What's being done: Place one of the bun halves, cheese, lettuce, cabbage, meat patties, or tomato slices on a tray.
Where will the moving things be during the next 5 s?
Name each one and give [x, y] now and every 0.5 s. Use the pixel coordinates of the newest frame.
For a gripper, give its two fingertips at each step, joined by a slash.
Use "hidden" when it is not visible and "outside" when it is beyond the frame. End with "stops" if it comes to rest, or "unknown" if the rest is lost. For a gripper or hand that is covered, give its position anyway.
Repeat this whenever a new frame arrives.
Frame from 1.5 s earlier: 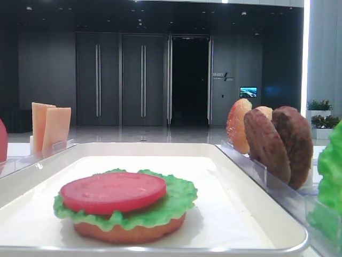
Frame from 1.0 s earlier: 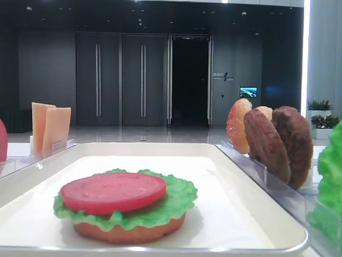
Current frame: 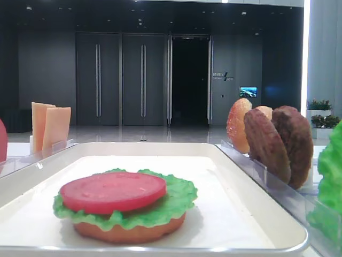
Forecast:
black robot gripper: outside outside outside outside [280, 41]/[337, 55] [254, 52]/[314, 67] [237, 72]/[296, 85] [218, 81]/[275, 93] [220, 102]/[275, 111] [223, 118]/[276, 125] [233, 133]/[276, 135]

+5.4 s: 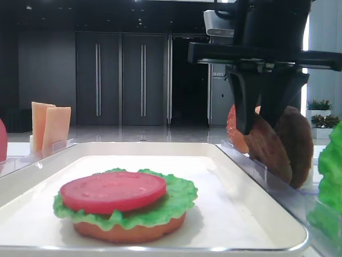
brown meat patty: [268, 147] [269, 147] [268, 118] [259, 50] [220, 61] [182, 73] [143, 85] [124, 103] [105, 121] [96, 139] [101, 152]
black robot gripper: [244, 133]/[268, 131] [249, 131]/[270, 127] [253, 95]/[273, 92] [250, 22]/[273, 20] [217, 27]/[243, 32] [184, 33]/[212, 45] [151, 39]/[182, 58] [134, 59]/[163, 77] [117, 80]/[144, 96] [109, 100]/[135, 114] [116, 114]/[142, 128]

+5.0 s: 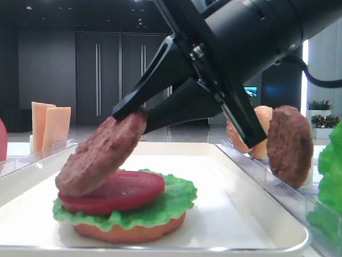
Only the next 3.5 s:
brown meat patty: [102, 153] [118, 168] [122, 179] stops
black robot gripper: [116, 116]/[142, 130] [115, 113]/[172, 162] [154, 70]/[210, 116] [258, 51]/[311, 84] outside outside outside outside

